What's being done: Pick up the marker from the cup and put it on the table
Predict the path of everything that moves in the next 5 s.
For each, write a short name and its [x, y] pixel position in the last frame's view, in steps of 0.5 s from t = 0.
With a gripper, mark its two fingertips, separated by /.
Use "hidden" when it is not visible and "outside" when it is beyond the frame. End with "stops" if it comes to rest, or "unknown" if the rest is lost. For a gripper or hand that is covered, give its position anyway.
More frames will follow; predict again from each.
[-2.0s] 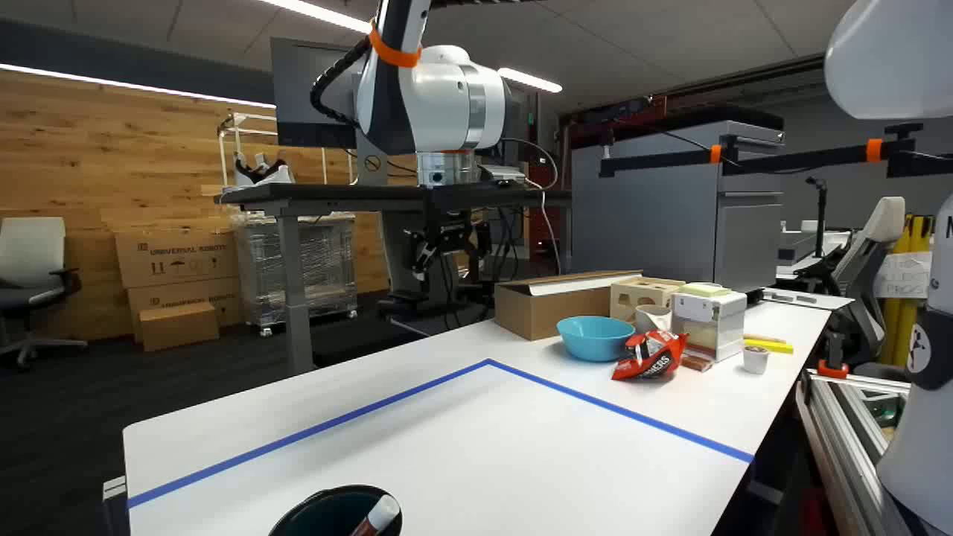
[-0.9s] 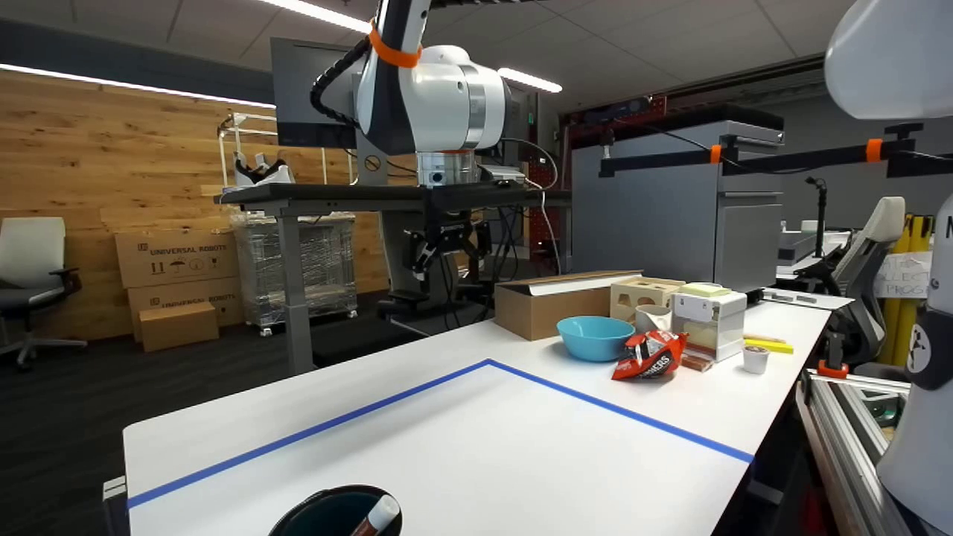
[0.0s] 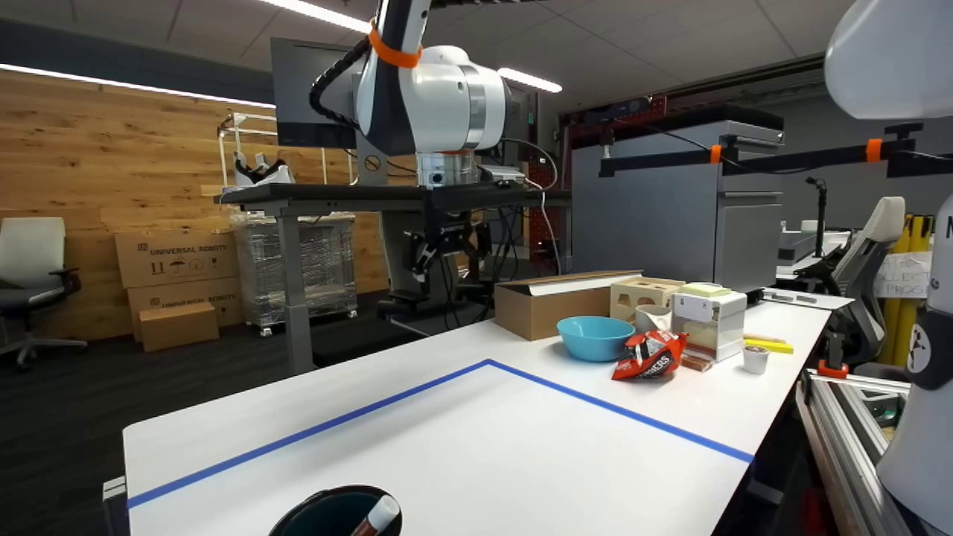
gripper: [473, 283]/[429, 295] [463, 293]/[419, 311] [450, 294]/[411, 313] [464, 330]/[441, 350] [470, 338]/[453, 359] [473, 365]/[466, 395] [444, 401]/[455, 451] [408, 407]/[430, 462] [365, 406]/[382, 465] [322, 424]/[315, 508] [321, 420]/[312, 504]

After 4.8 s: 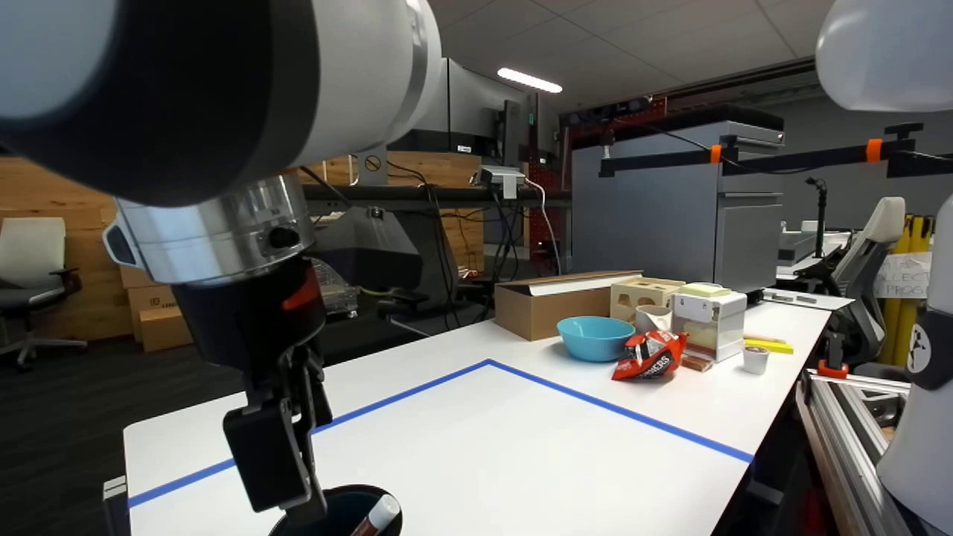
gripper: [318, 424]/[310, 509] [323, 409]/[310, 489] [338, 412]/[323, 492] [354, 420]/[342, 503] [365, 430]/[354, 516] [371, 443]/[361, 515] [372, 476]/outside [368, 500]/outside [360, 490]/outside [364, 497]/outside [364, 511]/outside

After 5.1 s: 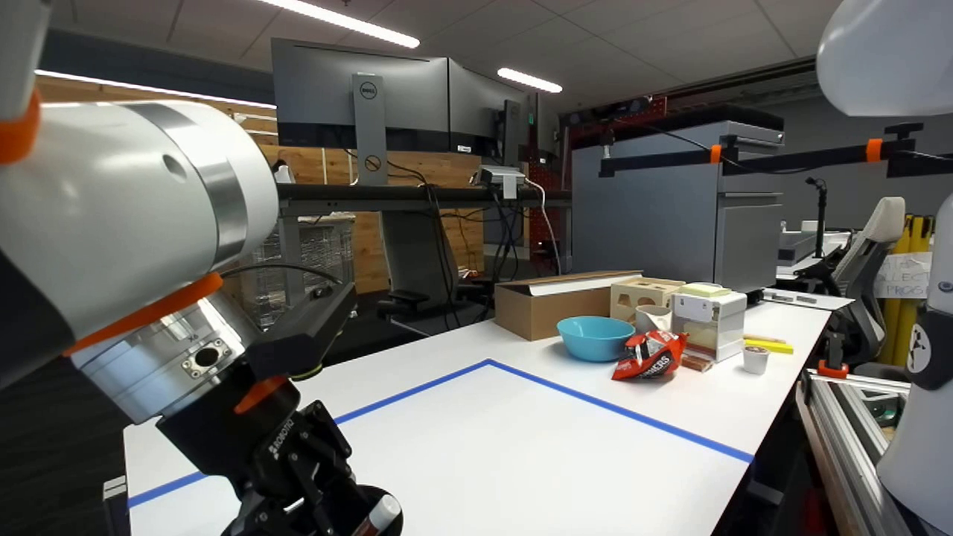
brown and white Expo marker: [371, 524] [371, 524] [367, 528] [320, 509] [321, 435] [339, 397] [357, 418] [379, 445] [394, 463] [401, 473] [405, 489]
dark green cup: [337, 520] [337, 520] [333, 520] [302, 522] [286, 521] stops
gripper: [364, 515]/outside [363, 525]/outside outside [327, 504]/[321, 522] [335, 422]/[330, 435] [357, 376]/[353, 386] [368, 409]/[365, 421] [395, 435]/[393, 447] [409, 460]/[407, 471] [416, 466]/[414, 477] [407, 455]/[402, 491]

